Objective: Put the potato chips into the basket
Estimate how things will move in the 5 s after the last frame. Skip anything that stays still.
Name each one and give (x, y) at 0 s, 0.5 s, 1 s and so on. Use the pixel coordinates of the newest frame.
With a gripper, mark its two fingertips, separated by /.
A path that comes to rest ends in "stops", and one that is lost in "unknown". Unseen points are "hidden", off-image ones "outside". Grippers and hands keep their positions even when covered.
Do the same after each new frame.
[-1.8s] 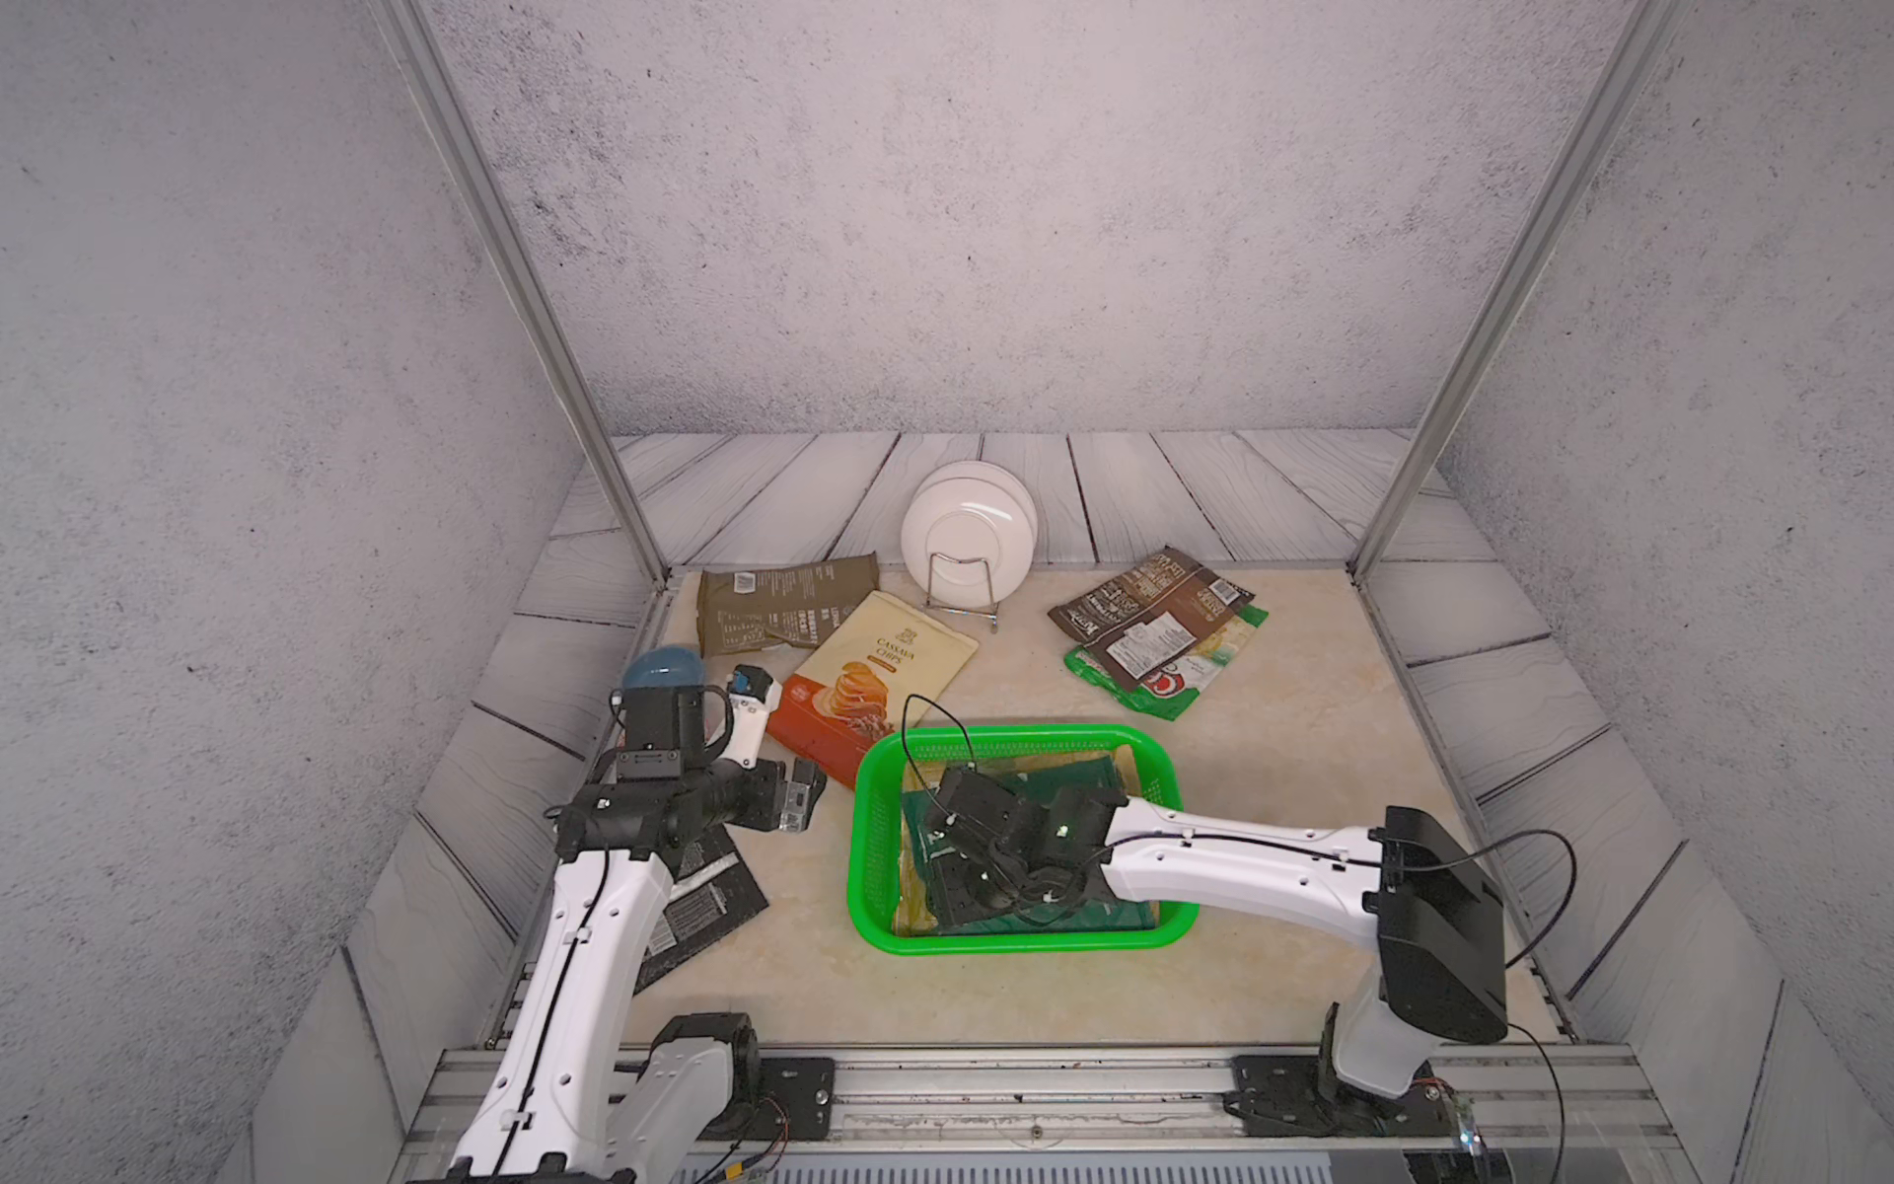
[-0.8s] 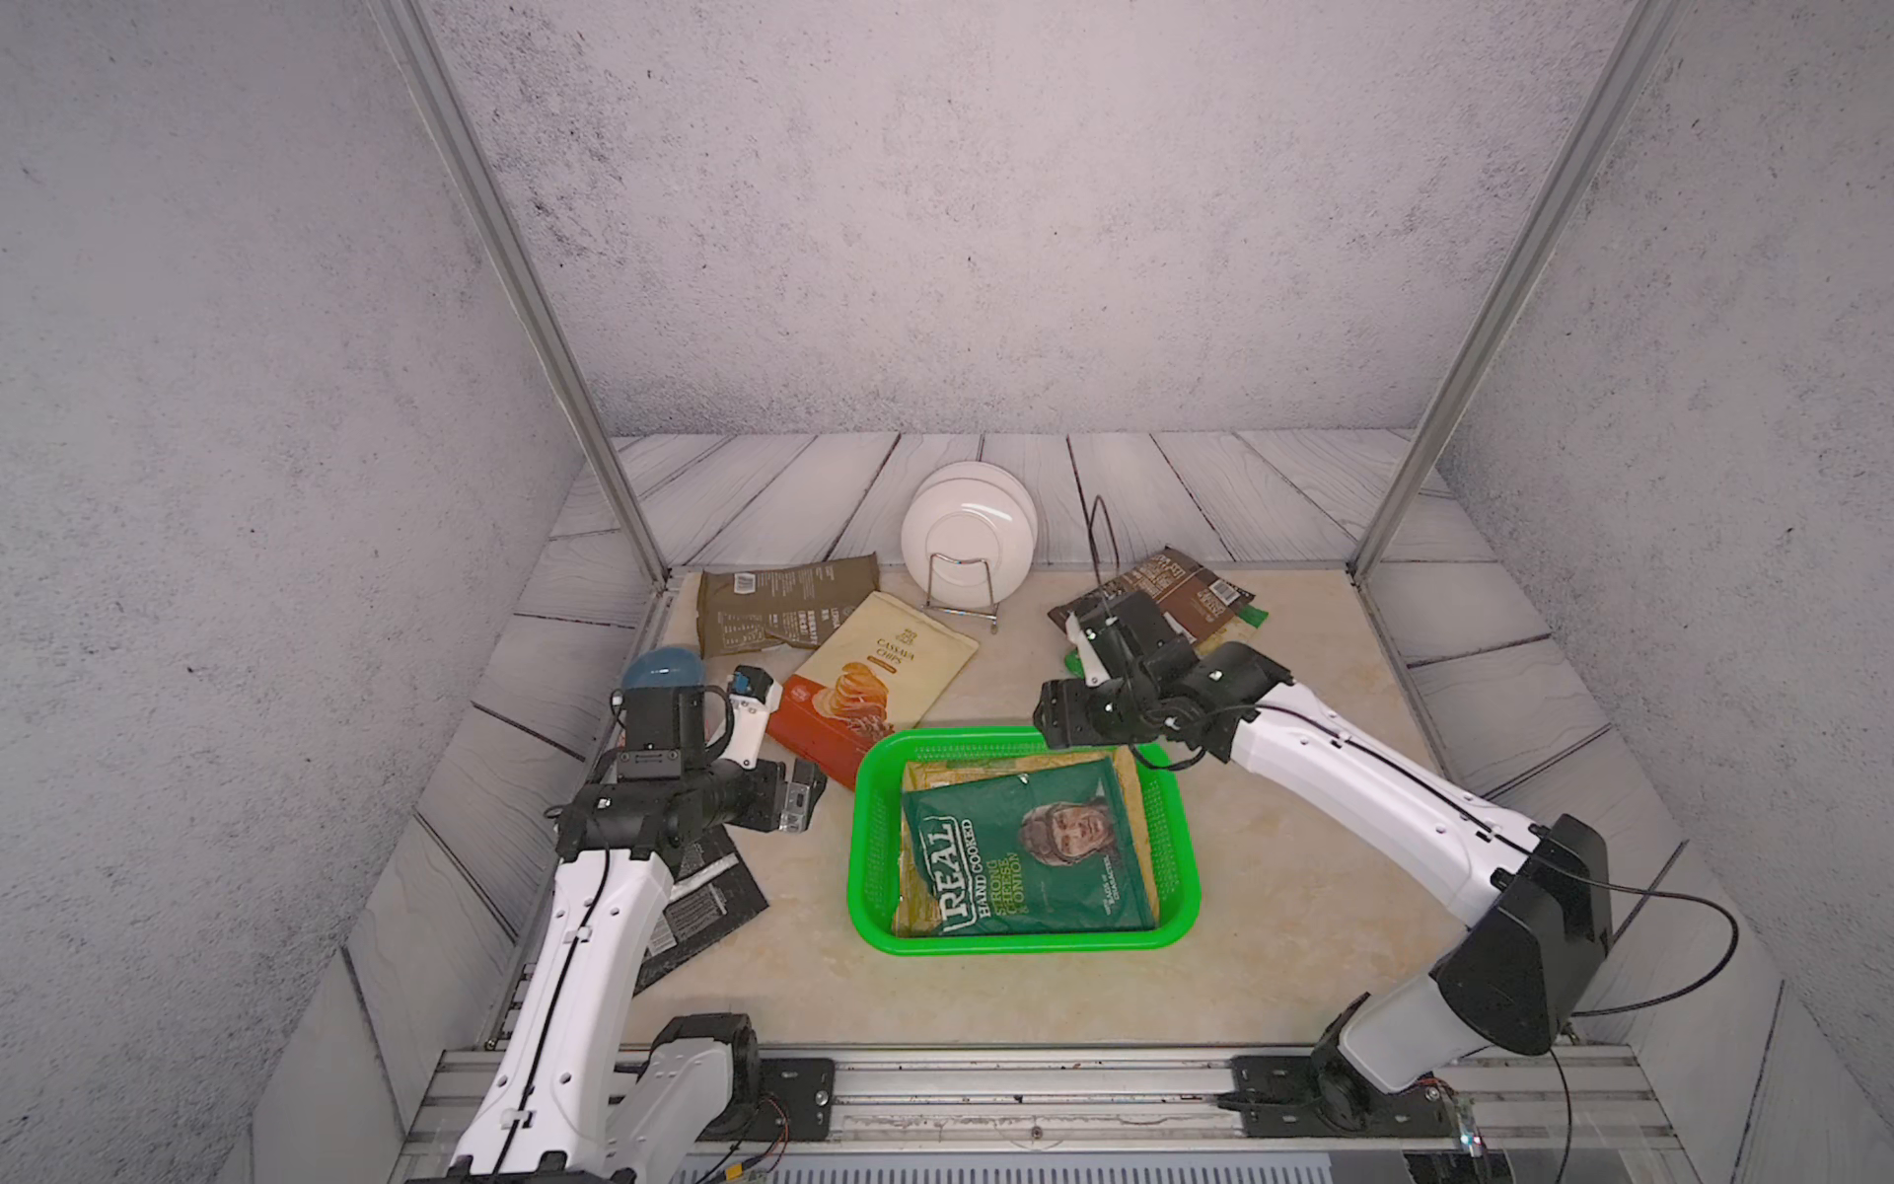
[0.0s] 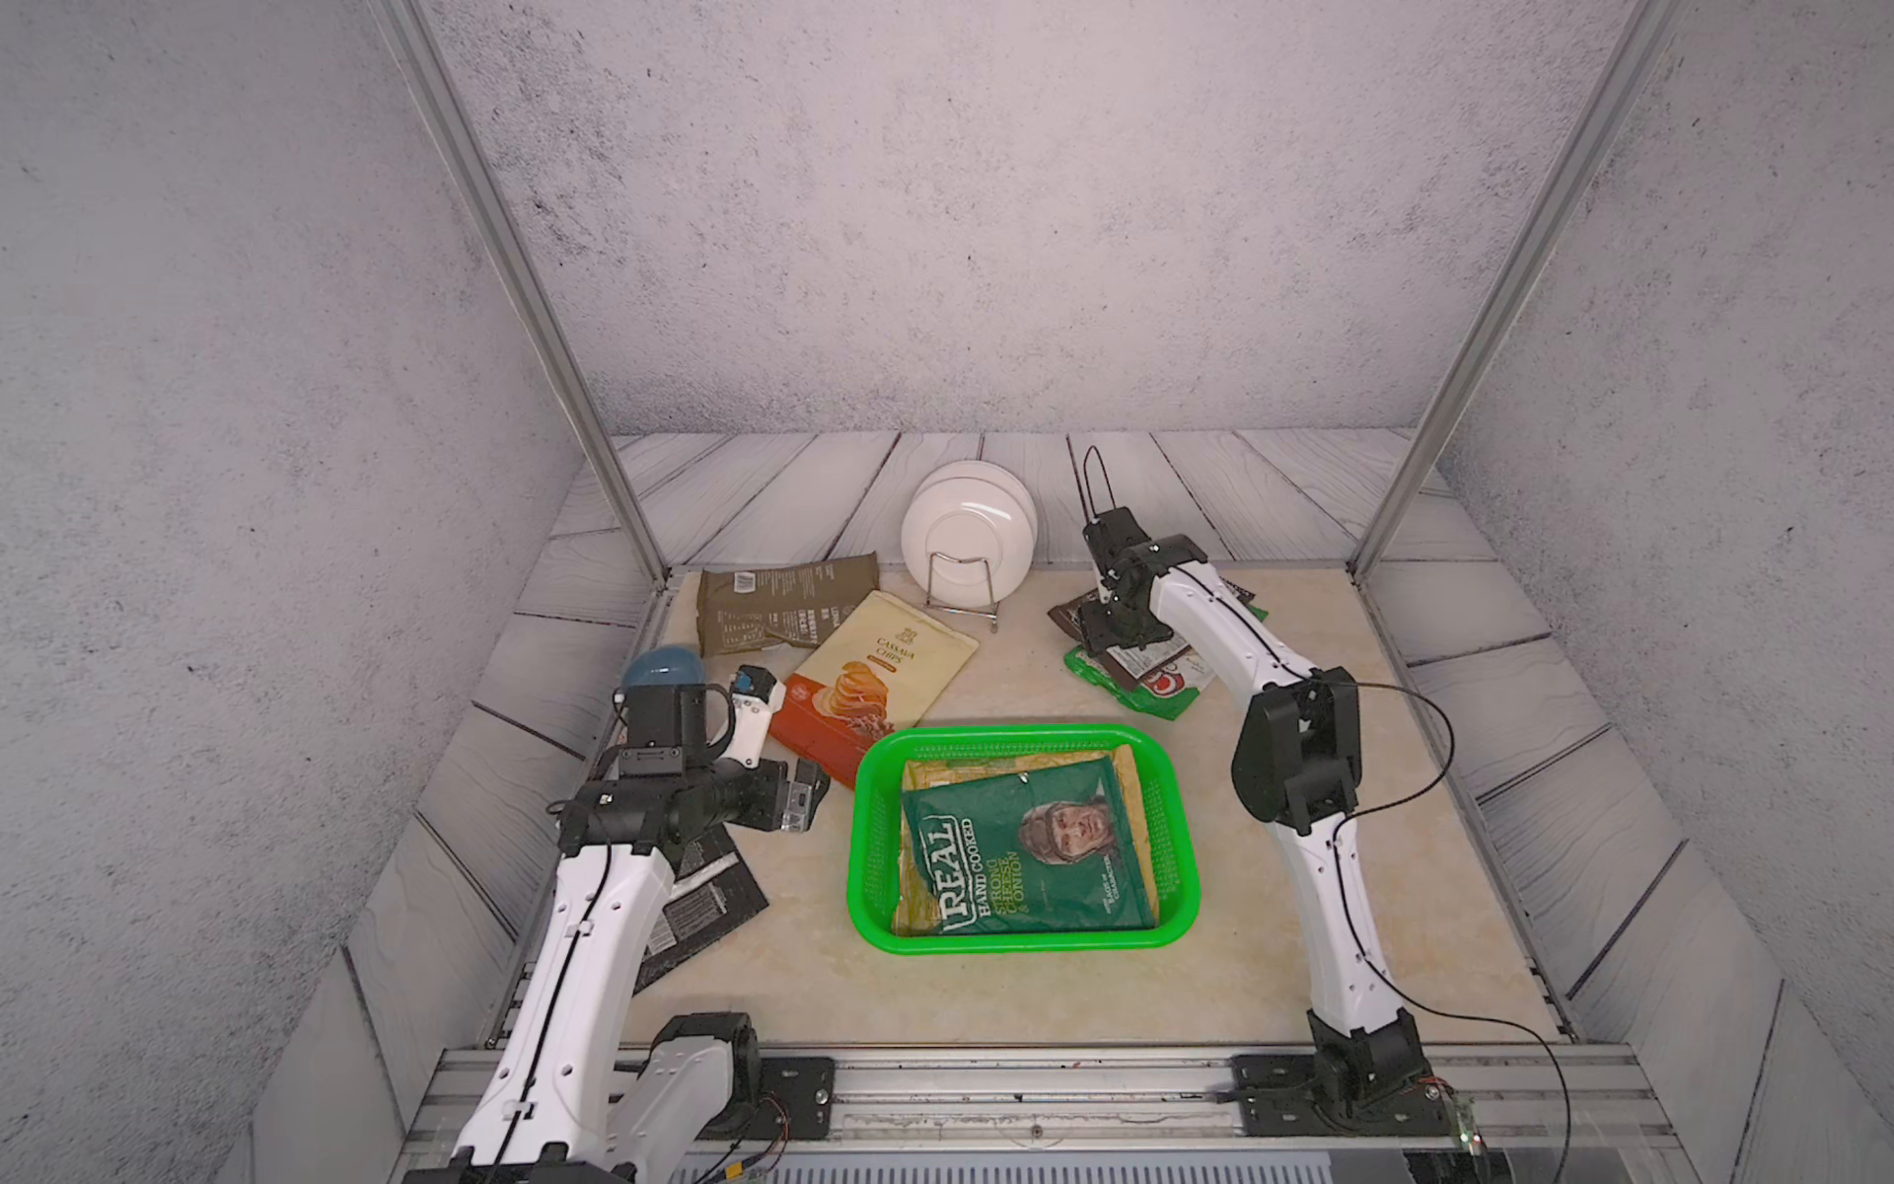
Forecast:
brown Kettle chip bag: (1151, 613) (1154, 613) (1157, 616) (1156, 613) (1147, 608) (1178, 639) (1184, 710) (1145, 731) (1088, 746) (1035, 758) (1001, 758)
robot's left gripper: (752, 767)/(827, 783) (752, 768)/(828, 784) (753, 769)/(828, 784) (753, 769)/(828, 784) (753, 769)/(828, 784) (752, 768)/(828, 784) (755, 767)/(830, 784) (790, 693)/(860, 730) (884, 697)/(938, 759) (929, 719)/(979, 794) (968, 713)/(1015, 786)
robot's right gripper: (1091, 646)/(1137, 635) (1096, 659)/(1138, 648) (1110, 659)/(1125, 655) (1138, 615)/(1140, 614) (1169, 585)/(1172, 584) (1209, 584)/(1212, 584) (1216, 632)/(1219, 631) (1170, 671)/(1172, 670) (1089, 694)/(1091, 693) (1044, 681)/(1046, 680) (1015, 682)/(1017, 682)

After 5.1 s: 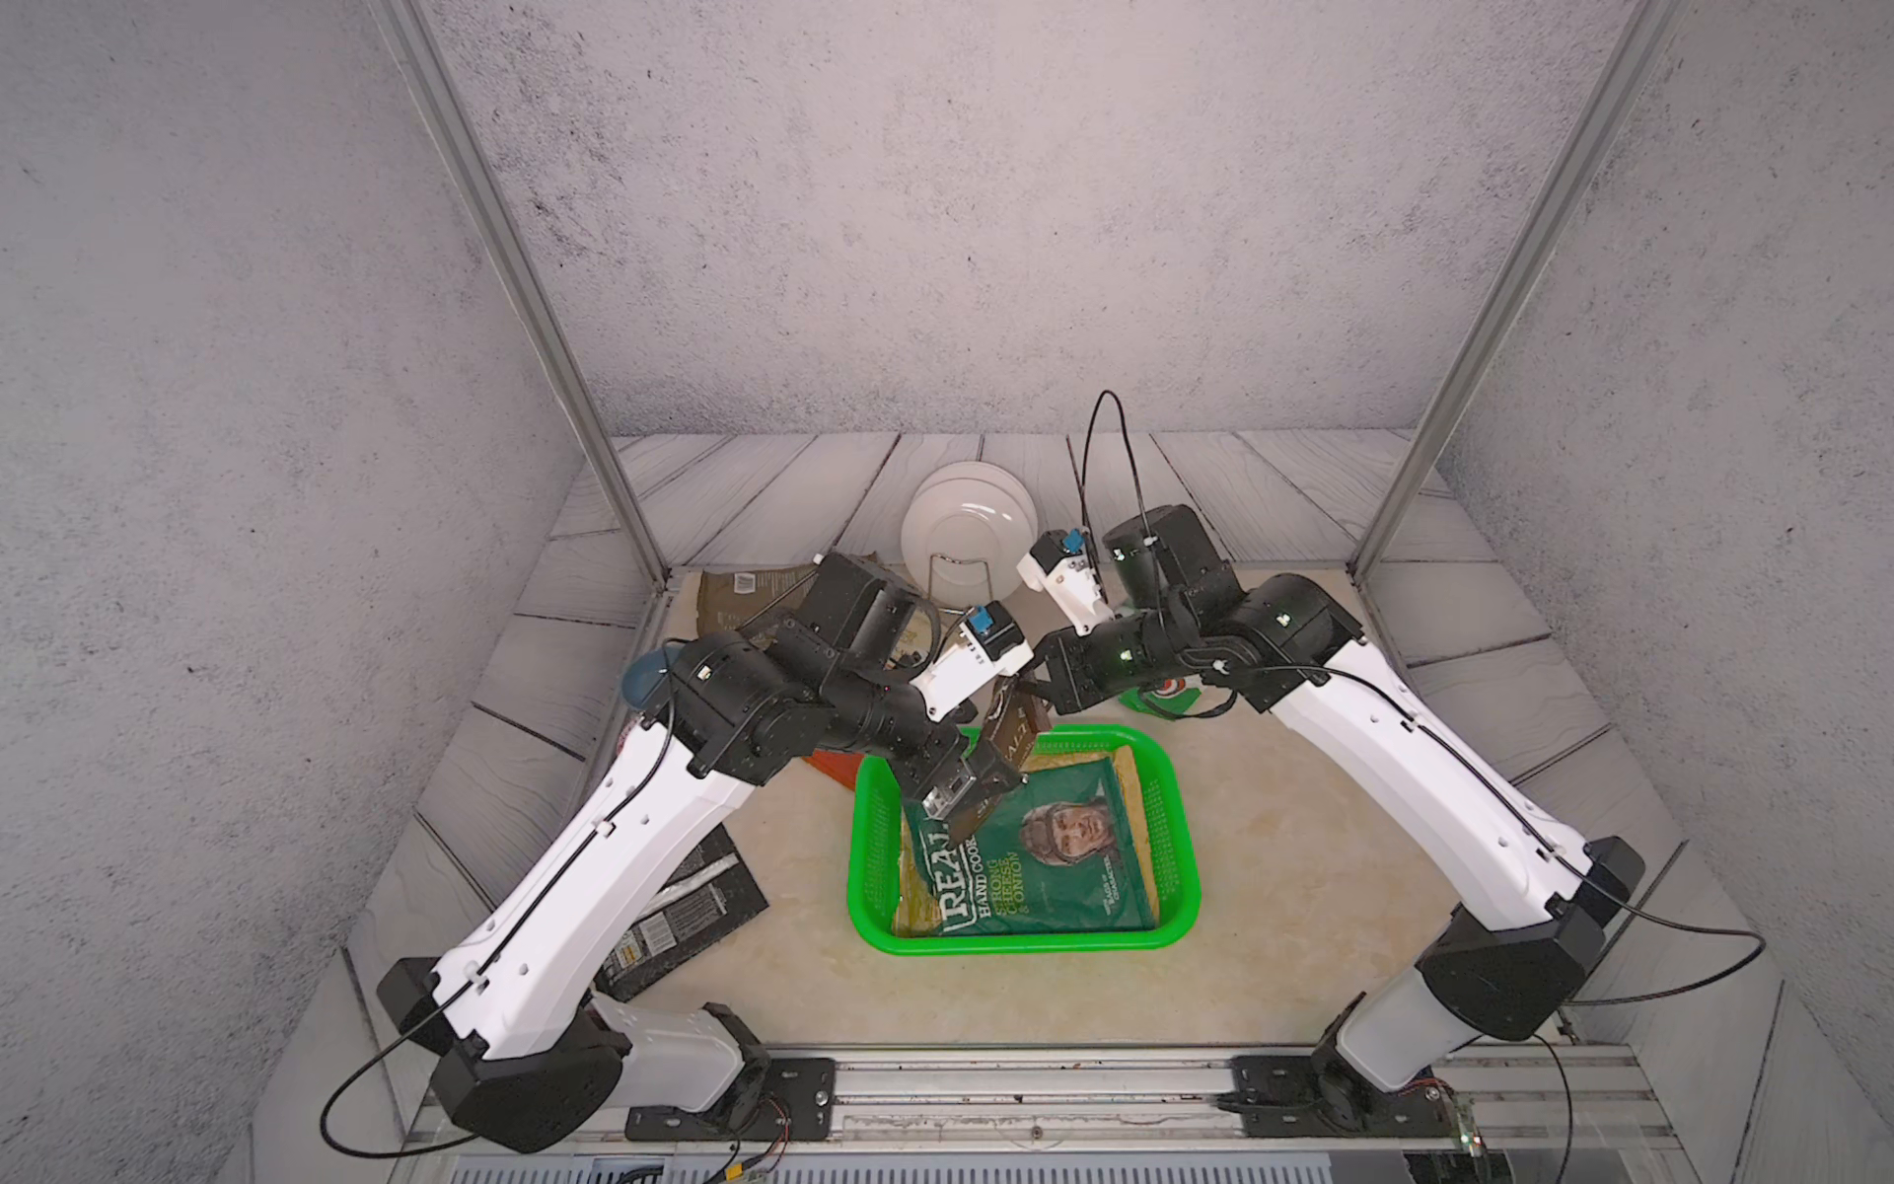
brown Kettle chip bag: (994, 758) (1006, 752) (991, 755) (992, 722) (994, 689) (988, 667) (982, 667) (1008, 685) (1054, 720) (1051, 759) (1039, 780)
robot's left gripper: (973, 714)/(1016, 781) (984, 723)/(985, 725) (982, 697)/(984, 699) (977, 657)/(979, 658) (984, 629)/(986, 629) (980, 619)/(982, 619) (976, 618)/(978, 618) (939, 623)/(959, 626) (871, 619)/(940, 637) (751, 714)/(833, 720) (739, 767)/(817, 768)
robot's right gripper: (1012, 683)/(1014, 682) (1015, 685)/(1022, 683) (1031, 694)/(1074, 677) (1058, 766)/(1103, 740) (984, 814)/(1035, 777) (982, 780)/(1036, 750) (985, 765)/(1013, 750) (1037, 764)/(1048, 758) (1143, 805)/(1154, 797) (1156, 829)/(1164, 820) (1129, 815)/(1136, 806)

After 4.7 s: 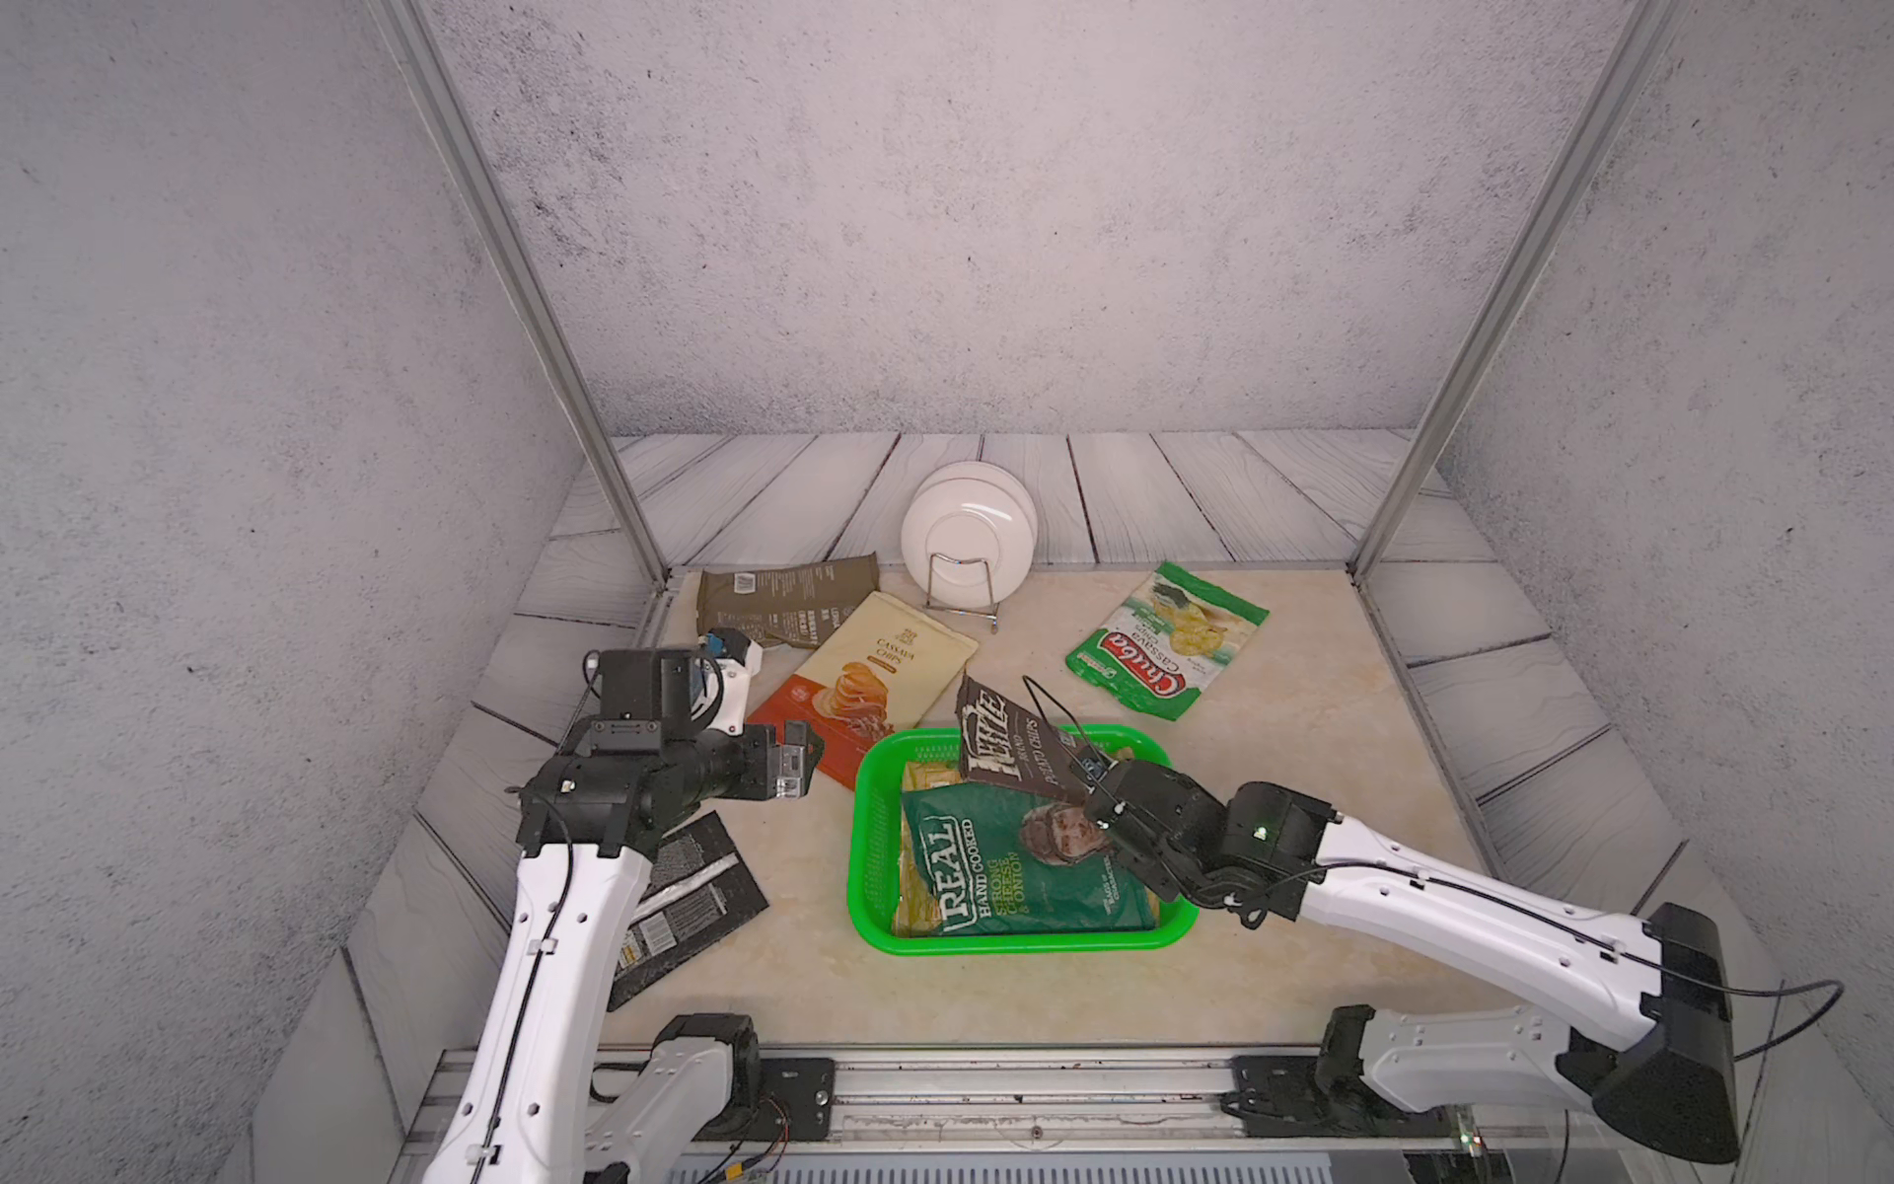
brown Kettle chip bag: (1045, 761) (1036, 792) (1027, 824) stops
robot's left gripper: (738, 743)/(819, 746) (741, 772)/(818, 773) (748, 773)/(823, 774) (754, 776)/(827, 778) stops
robot's right gripper: (1149, 819)/(1157, 810) (1124, 822)/(1130, 812) (1105, 874)/(1132, 818) (1075, 866)/(1124, 817) (1134, 701)/(1197, 697) (1114, 663)/(1171, 654) (1102, 692)/(1154, 673) (1114, 694)/(1152, 681) (1114, 692)/(1161, 677) (1129, 686)/(1140, 683) (1141, 672)/(1144, 671)

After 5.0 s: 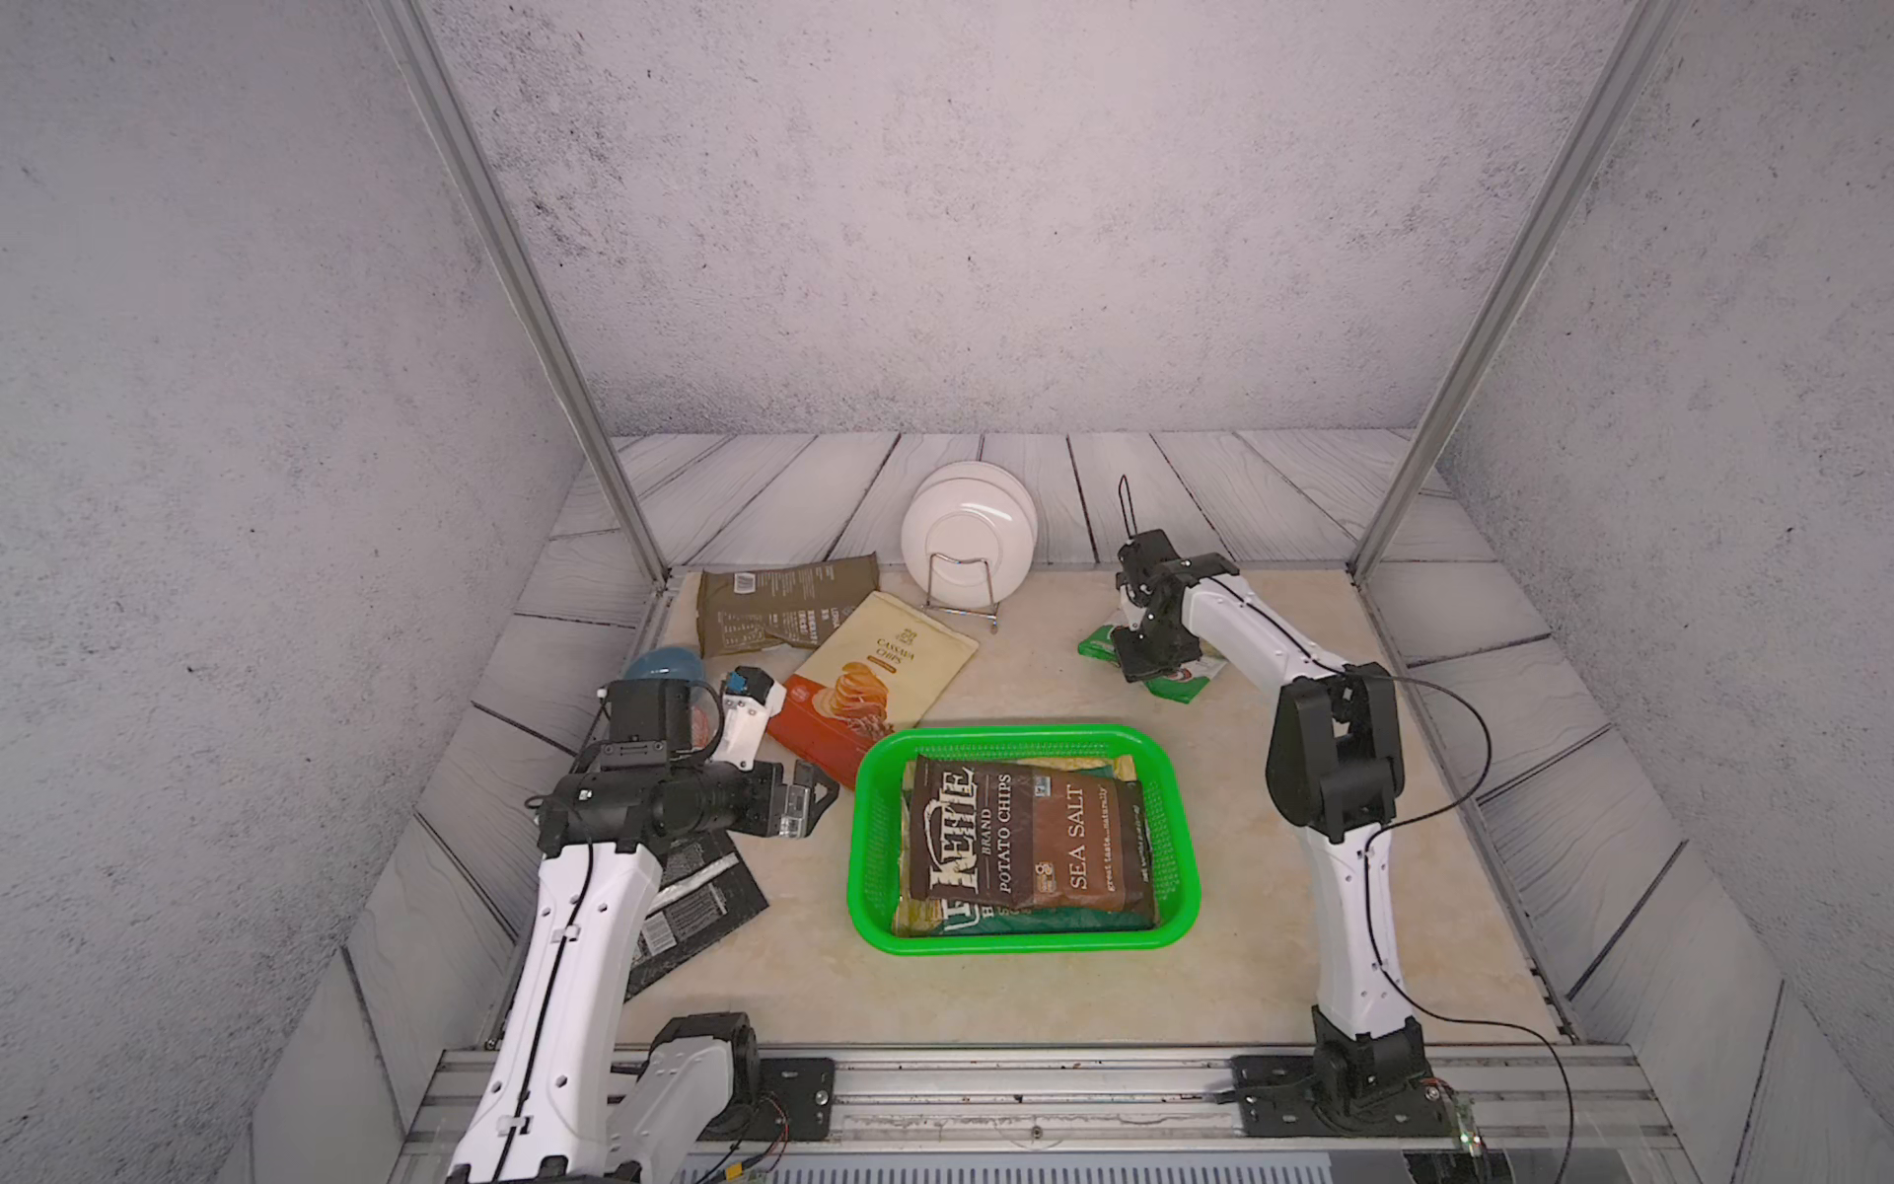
green and white Chuba chip bag: (1157, 633) (1143, 636) (1130, 639) (1116, 642) (1032, 725) (1009, 780) (1011, 797) (1015, 799) (1000, 785) stops
robot's left gripper: (764, 778)/(835, 790) (764, 778)/(835, 790) (764, 778)/(835, 790) (775, 769)/(842, 794) (789, 733)/(843, 796) (824, 736)/(854, 828) (878, 728)/(897, 811) (898, 754)/(903, 776) (879, 766)/(880, 768) (870, 771)/(871, 773) (888, 830)/(889, 833)
robot's right gripper: (1141, 672)/(1144, 671) (1152, 636)/(1155, 635) (1170, 631)/(1173, 630) (1150, 674)/(1153, 673) (1092, 757)/(1093, 755) (1077, 796)/(1077, 794) (1074, 811)/(1074, 809) (1076, 813)/(1075, 811) (1080, 806)/(1080, 804) (1108, 770)/(1111, 768) (1104, 766)/(1107, 764)

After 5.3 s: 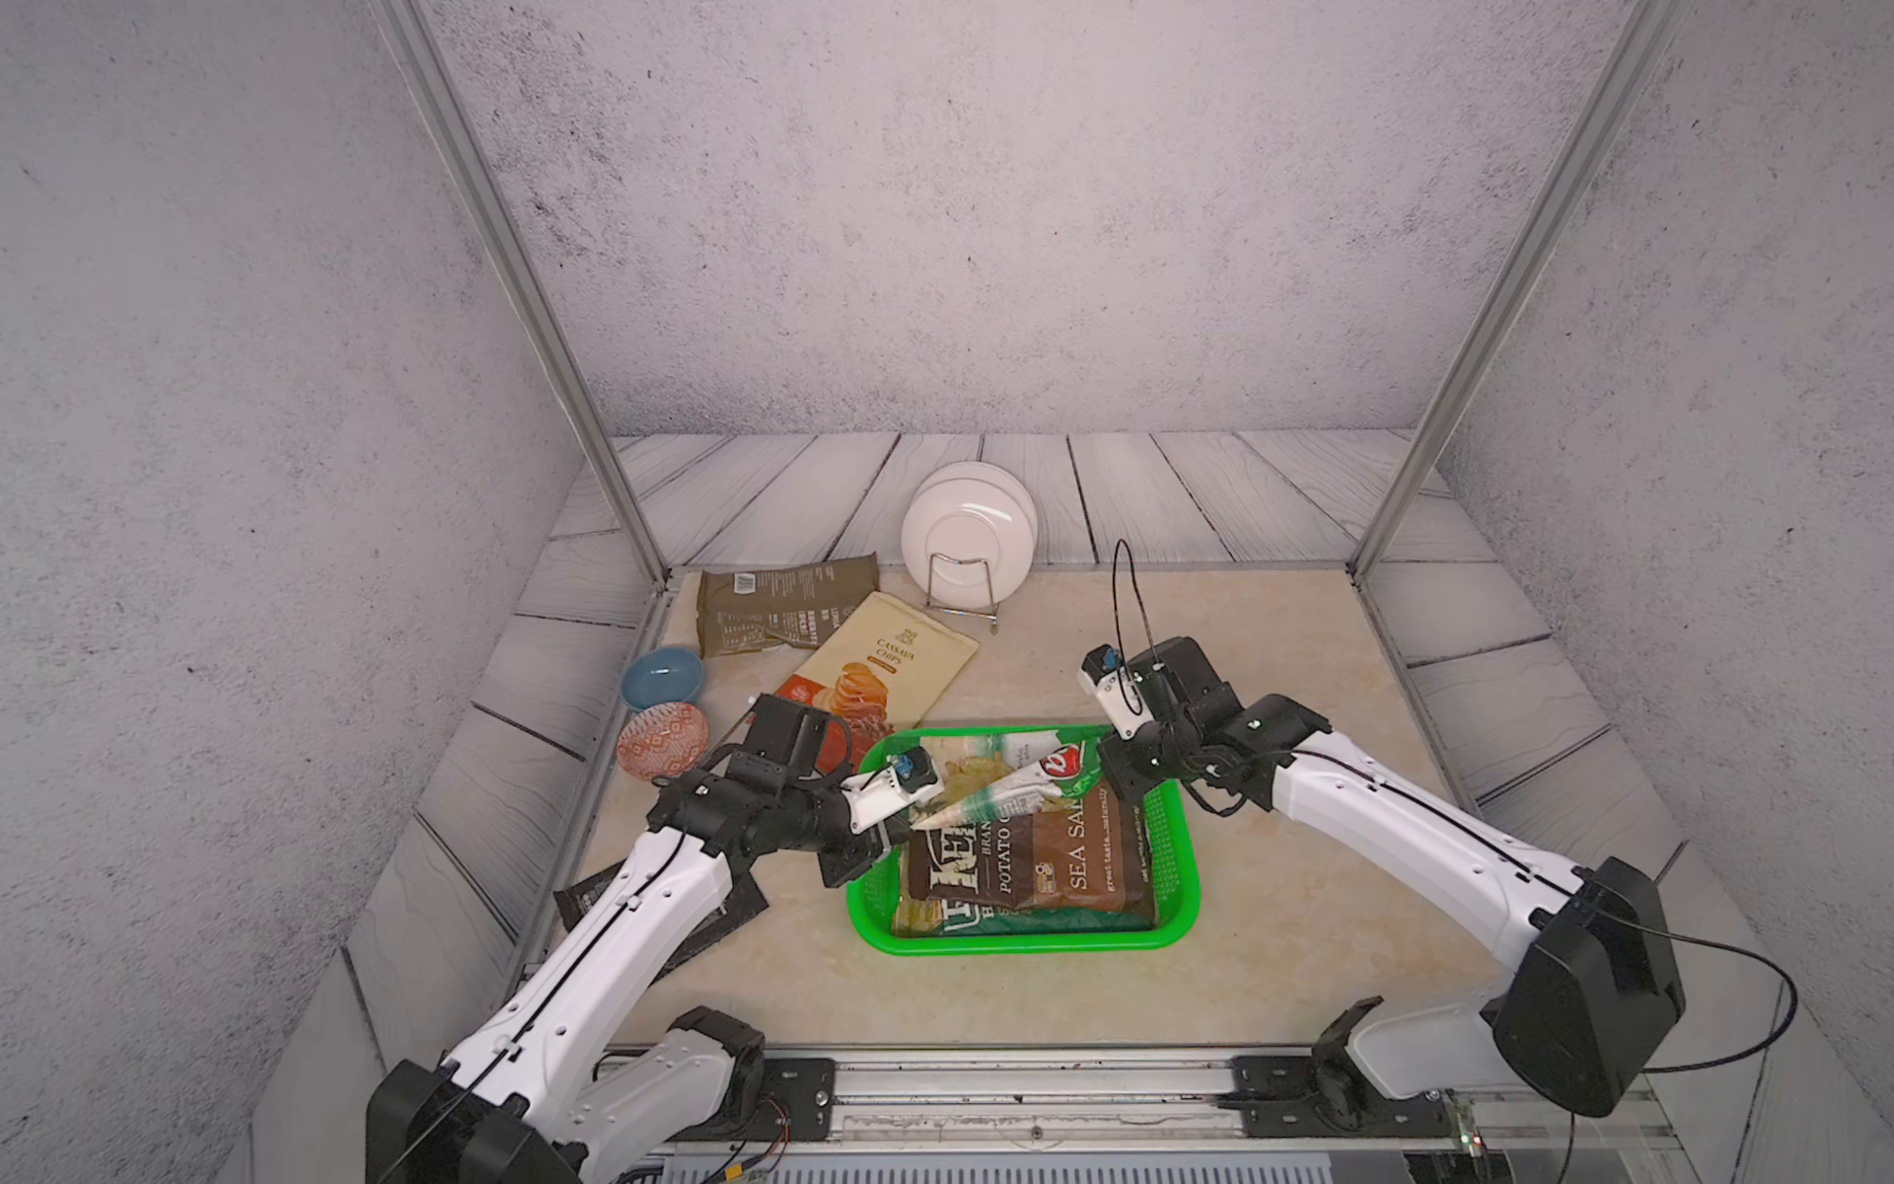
green and white Chuba chip bag: (997, 778) (1003, 802) (1001, 804) (1001, 806) (1012, 809) stops
robot's left gripper: (907, 831)/(908, 834) (911, 841)/(919, 871) (895, 806)/(921, 889) (862, 797)/(912, 858) (858, 796)/(910, 847) (881, 798)/(907, 829) (910, 799)/(929, 825) (905, 829)/(923, 857) (833, 735)/(879, 773) (754, 763)/(817, 761) (780, 761)/(831, 743)
robot's right gripper: (1104, 753)/(1107, 751) (1135, 766)/(1167, 752) (1112, 771)/(1156, 762) (1091, 831)/(1119, 834) (1126, 826)/(1128, 826) (1129, 808)/(1157, 804) (1089, 806)/(1118, 804) (1080, 810)/(1119, 806) (1093, 763)/(1134, 758) stops

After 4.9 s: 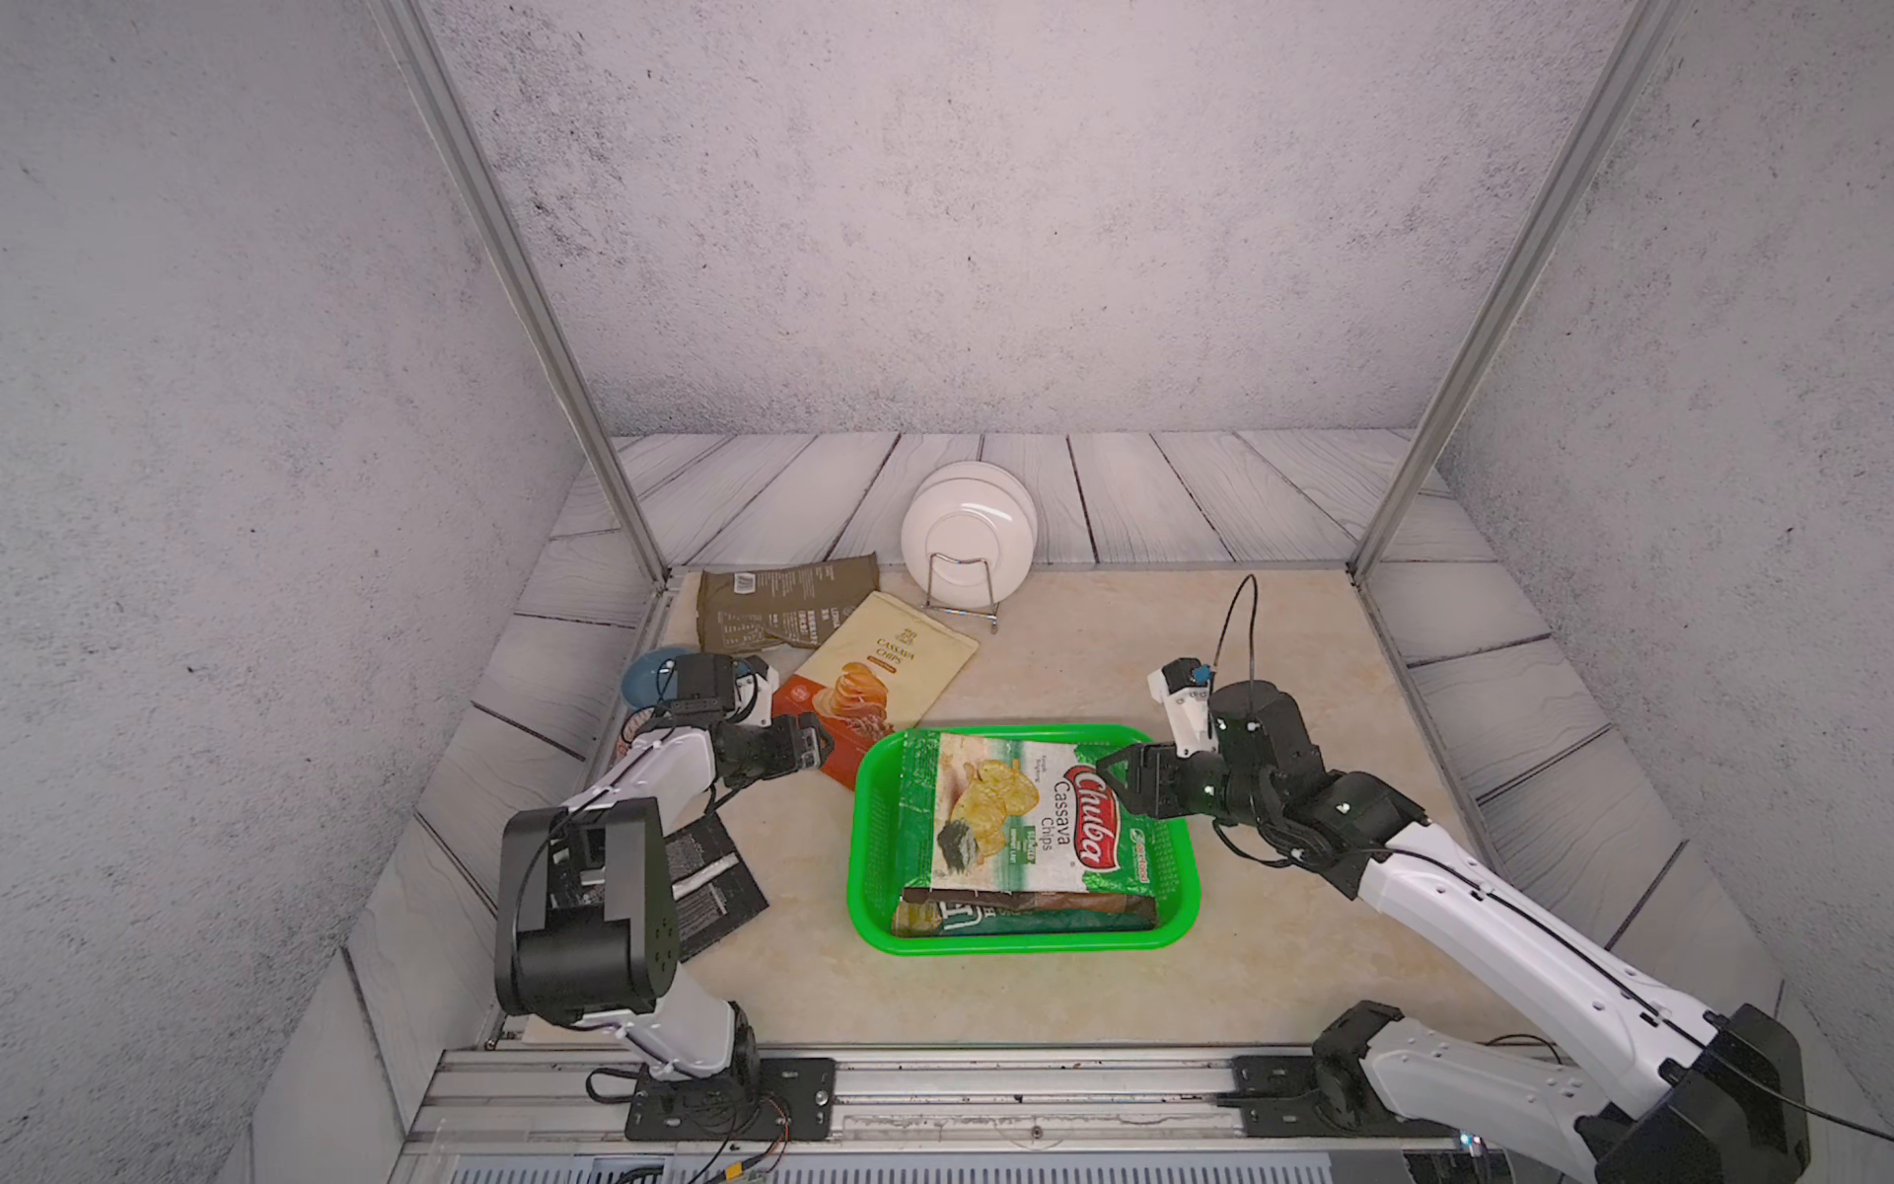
cream and orange chip bag: (864, 687) (866, 686) (875, 682) (876, 668) (853, 634) (852, 612) (894, 610) (951, 682) (1008, 713) (1079, 774) (1122, 802)
robot's left gripper: (778, 759)/(831, 744) (781, 751)/(830, 726) (797, 743)/(818, 730) (812, 701)/(813, 701) (804, 611)/(805, 610) (819, 544)/(820, 544) (862, 530)/(863, 530) (937, 594)/(938, 595) (1006, 637)/(1007, 638) (1109, 721)/(1110, 722) (1148, 743)/(1148, 744)
robot's right gripper: (1098, 766)/(1136, 763) (1099, 766)/(1138, 764) (1103, 768)/(1142, 765) (1106, 767)/(1144, 764) (1104, 770)/(1140, 766) (1098, 780)/(1134, 775) (1113, 779)/(1149, 772) (1125, 788)/(1161, 781) (1153, 797)/(1192, 792) (1186, 808)/(1229, 807) (1204, 818)/(1247, 820)

